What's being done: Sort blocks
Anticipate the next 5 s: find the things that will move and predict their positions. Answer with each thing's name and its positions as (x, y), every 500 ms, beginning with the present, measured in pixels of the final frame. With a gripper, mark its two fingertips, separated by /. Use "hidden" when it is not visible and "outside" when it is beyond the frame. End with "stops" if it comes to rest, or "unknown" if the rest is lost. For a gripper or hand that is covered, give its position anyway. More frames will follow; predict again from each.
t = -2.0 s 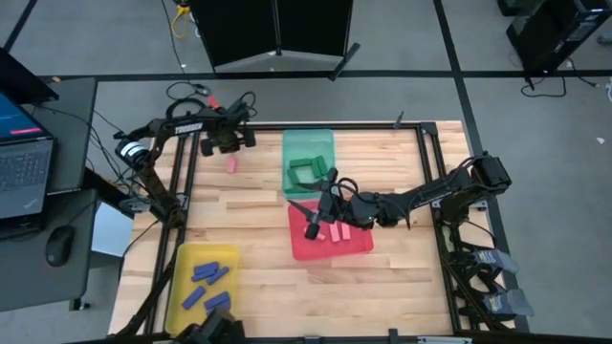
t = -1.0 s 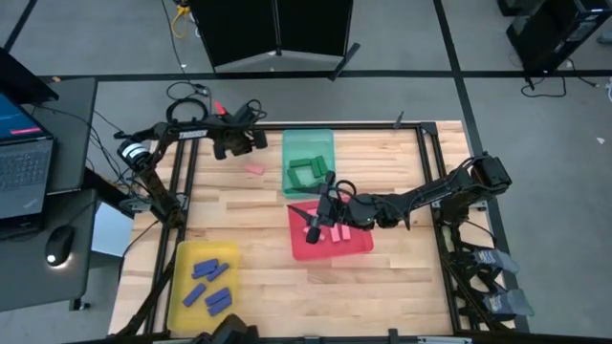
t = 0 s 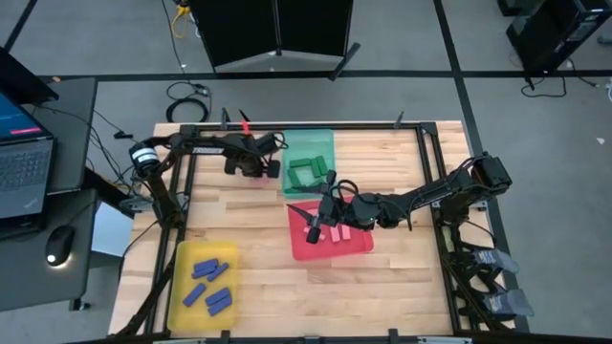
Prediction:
pink block: (256, 181) (264, 189) (266, 189) (266, 189) (266, 189) (266, 189) (265, 191) (265, 193) (271, 178) hidden (322, 218)
robot's left gripper: (259, 178)/(259, 178) (267, 176)/(267, 176) (258, 139)/(258, 139) (241, 132)/(242, 132) (241, 139)/(241, 139) stops
robot's right gripper: (287, 204)/(292, 188) (287, 205)/(292, 190) (285, 189)/(288, 174) (261, 190)/(261, 177) (261, 202)/(257, 187) (261, 198)/(258, 185) (266, 200)/(264, 187) (265, 199)/(264, 192) (255, 185)/(254, 179) (305, 208)/(302, 202) (320, 230)/(318, 212)

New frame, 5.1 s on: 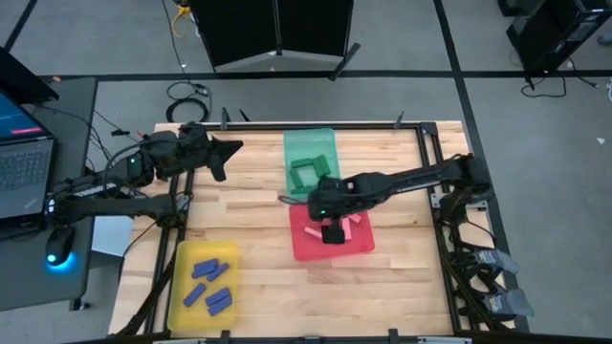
robot's left gripper: (243, 144)/(244, 144) (250, 165)/(250, 165) (241, 180)/(241, 181) (243, 195)/(243, 196) (242, 206)/(242, 207) (243, 212)/(243, 213) stops
robot's right gripper: (321, 229)/(320, 207) (335, 217)/(335, 216) (371, 202)/(371, 202) (387, 207)/(387, 207) (385, 211)/(385, 211) stops

